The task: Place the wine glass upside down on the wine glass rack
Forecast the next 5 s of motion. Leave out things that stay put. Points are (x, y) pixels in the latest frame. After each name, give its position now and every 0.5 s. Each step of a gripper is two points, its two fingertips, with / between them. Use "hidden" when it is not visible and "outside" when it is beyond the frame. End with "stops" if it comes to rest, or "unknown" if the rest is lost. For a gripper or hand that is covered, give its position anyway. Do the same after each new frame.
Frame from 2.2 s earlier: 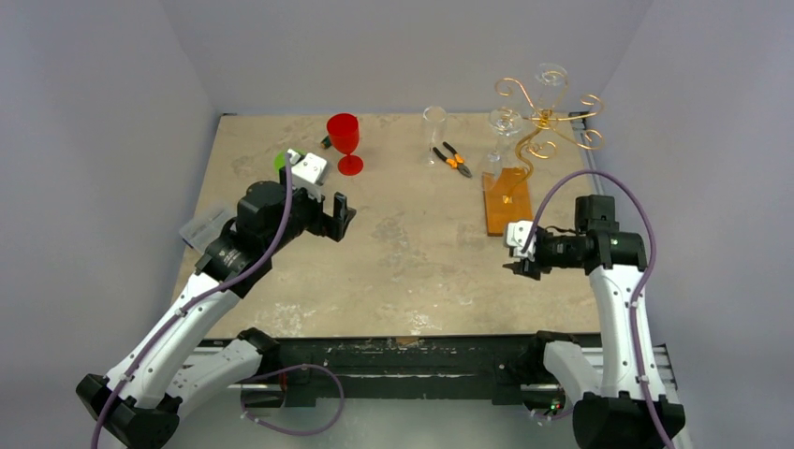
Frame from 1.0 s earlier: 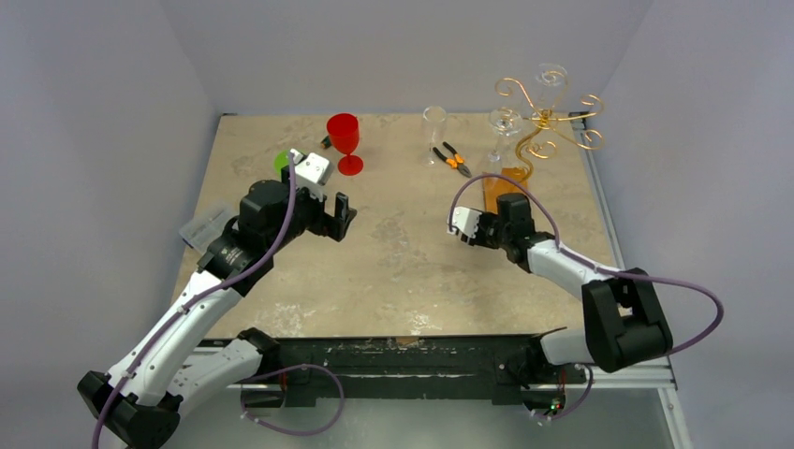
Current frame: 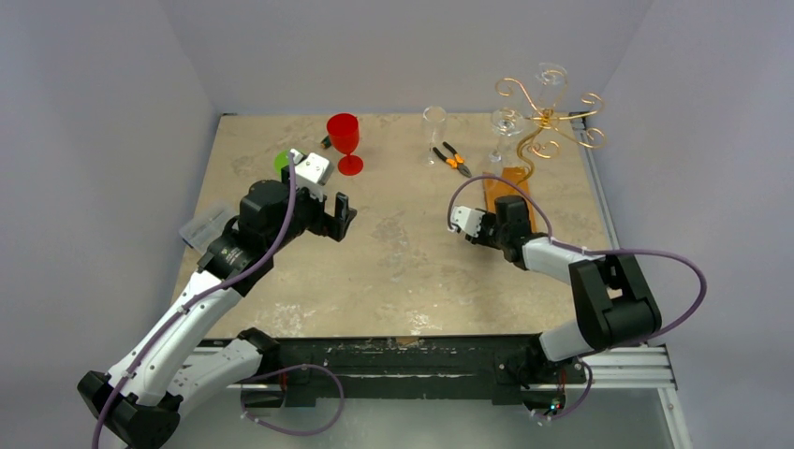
clear stemmed glass: (500, 149) (512, 154) (521, 157) stops
robot's left gripper: (322, 193)/(354, 210) (322, 193)/(354, 210) (322, 193)/(354, 210) (322, 193)/(354, 210) (322, 193)/(354, 210) (369, 178)/(397, 184) (400, 148)/(426, 144) (327, 159)/(362, 166) (255, 205)/(297, 210) (261, 208)/(302, 215) (263, 210)/(303, 217)
robot's right gripper: (487, 232)/(490, 224) (503, 231)/(507, 224) (516, 231)/(520, 224) (530, 234)/(535, 226) (525, 239)/(529, 230) (520, 263)/(524, 252) (511, 279)/(514, 268) (453, 265)/(453, 253) (402, 125)/(419, 103) (426, 104)/(455, 86) (445, 96)/(472, 94)

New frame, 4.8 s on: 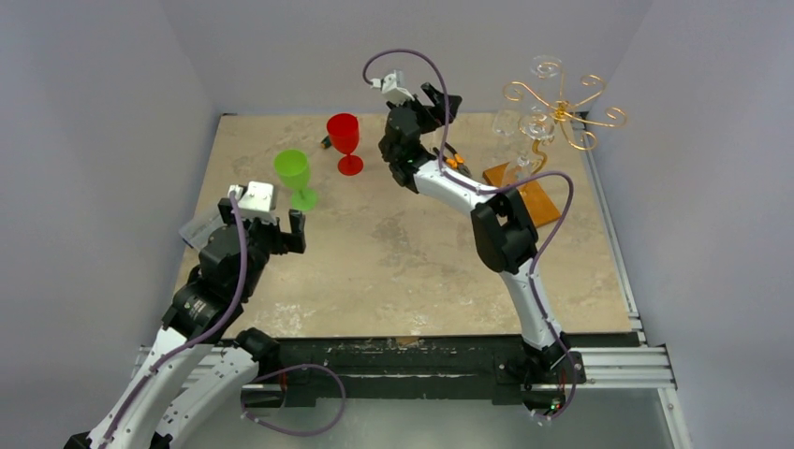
robot's left gripper: (261, 209)/(302, 215) (264, 211)/(304, 218) (264, 213)/(304, 219) (260, 218)/(300, 223) (257, 227)/(297, 233) (272, 226)/(310, 238) (275, 234)/(312, 247) stops
robot's right gripper: (435, 103)/(461, 95) (465, 75)/(493, 84) (447, 98)/(475, 107) (421, 114)/(458, 108) (437, 224)/(455, 186) (498, 249)/(522, 222) (526, 219)/(552, 199) (529, 211)/(554, 194) (527, 203)/(546, 190) (533, 187)/(551, 179) (536, 176)/(552, 170)

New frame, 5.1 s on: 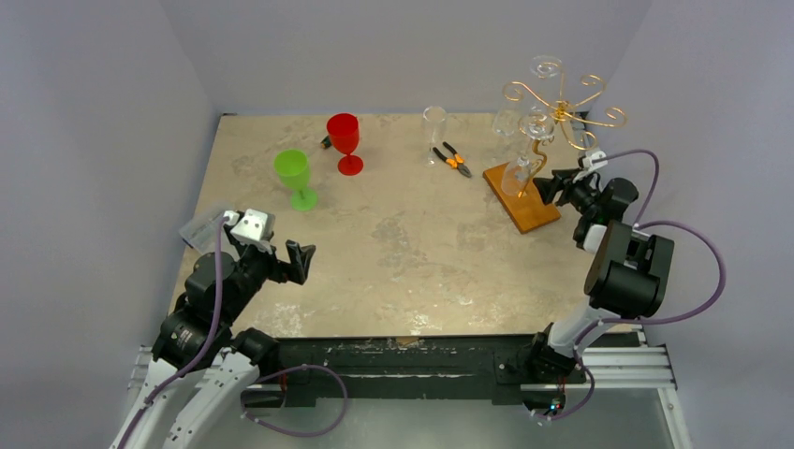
gold wine glass rack with wooden base: (547, 146) (547, 146) (547, 146) (547, 146) (547, 146) (547, 146) (547, 146) (548, 147) (551, 152) (557, 157) (565, 163)
clear stemmed glass: (524, 158) (524, 158) (524, 158) (524, 158) (524, 158) (524, 158) (524, 158) (524, 158) (528, 164) (535, 171) (545, 179)
clear stemmed glass: (537, 94) (537, 94) (537, 94) (537, 94) (537, 94) (537, 94) (537, 94) (538, 95) (541, 98) (545, 104) (552, 110)
robot's right gripper: (535, 178)/(550, 172) (537, 179)/(551, 177) (539, 179)/(551, 180) (536, 184)/(545, 187) (530, 180)/(537, 183) (526, 174)/(532, 177) (524, 172)/(526, 173) (524, 172)/(526, 173) (529, 176)/(530, 176) (535, 181)/(536, 182) (543, 186)/(545, 187)

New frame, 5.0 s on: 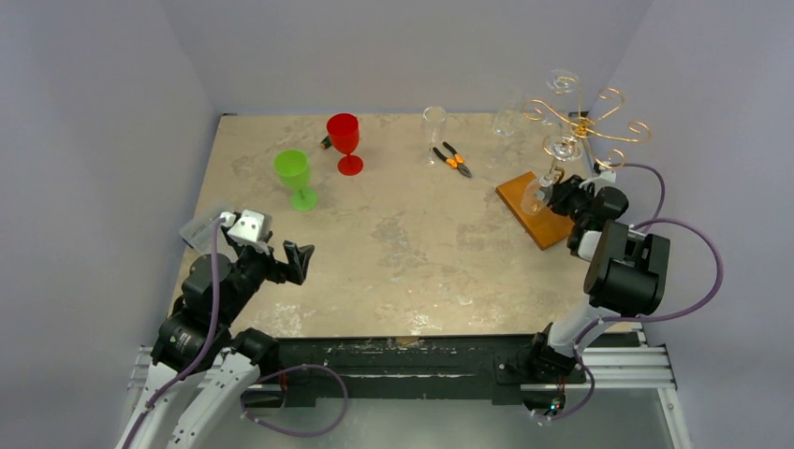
robot's right gripper: (543, 186)/(545, 187) (550, 180)/(563, 185) (555, 183)/(570, 189) (560, 192)/(574, 200) (555, 212)/(571, 226) (543, 225)/(555, 233) (504, 228)/(517, 223) (472, 208)/(483, 195) (452, 176)/(463, 152) (442, 138)/(455, 117) (440, 126)/(454, 107)

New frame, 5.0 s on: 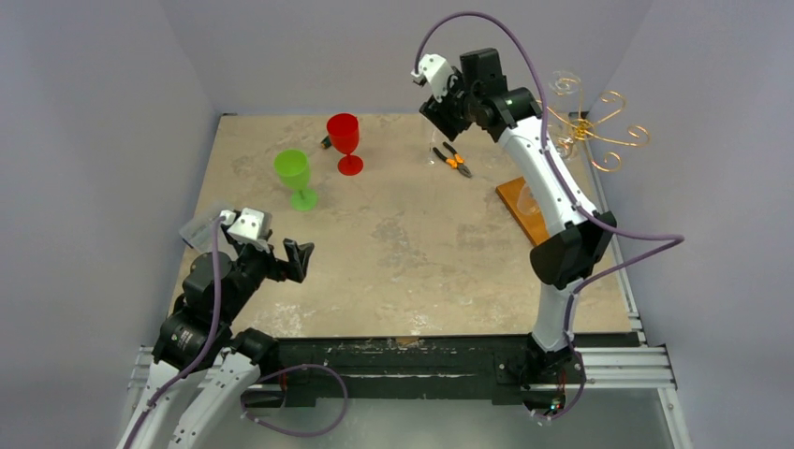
clear wine glass: hidden hidden hidden (504, 129) (504, 129) (504, 129) (504, 129) (503, 129) (498, 132) (496, 137) (494, 143)
robot's right gripper: (440, 124)/(454, 105) (457, 102)/(468, 91) (479, 98)/(489, 89) (490, 94)/(503, 84) (496, 95)/(509, 85) (498, 102)/(509, 94) (500, 100)/(507, 95) (497, 101)/(502, 98) (491, 103)/(494, 101) (484, 108)/(486, 108) (482, 119)/(482, 119)

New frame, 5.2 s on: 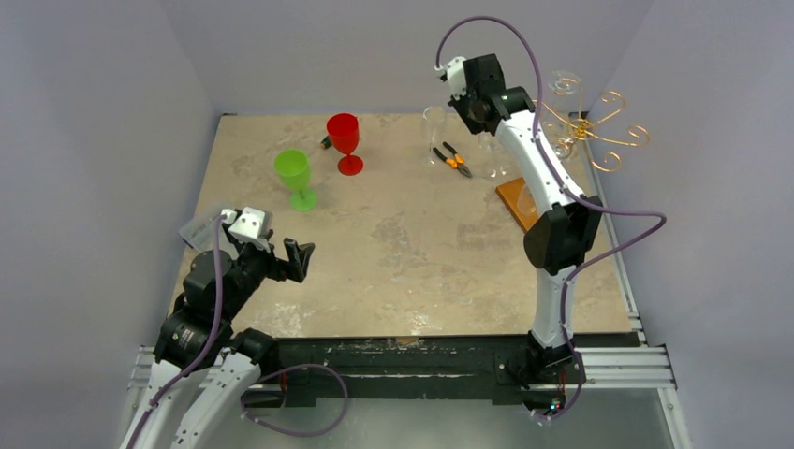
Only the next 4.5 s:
clear wine glass: (493, 145) (485, 150) (451, 175) (423, 208) (412, 228) stops
robot's left gripper: (275, 232)/(312, 243) (276, 232)/(312, 243) (277, 232)/(313, 243) (277, 231)/(313, 243) (276, 231)/(312, 243) (276, 231)/(312, 243) (278, 232)/(314, 244) (294, 232)/(327, 249) (327, 235)/(352, 246) (330, 233)/(356, 238)
robot's right gripper: (476, 121)/(477, 120) (471, 125)/(472, 124) (445, 150)/(445, 149) (416, 185)/(416, 185) (404, 208)/(405, 207) (404, 214)/(409, 201) (410, 223)/(416, 201) (437, 228)/(441, 203) (456, 276)/(456, 249) (453, 294)/(452, 269)

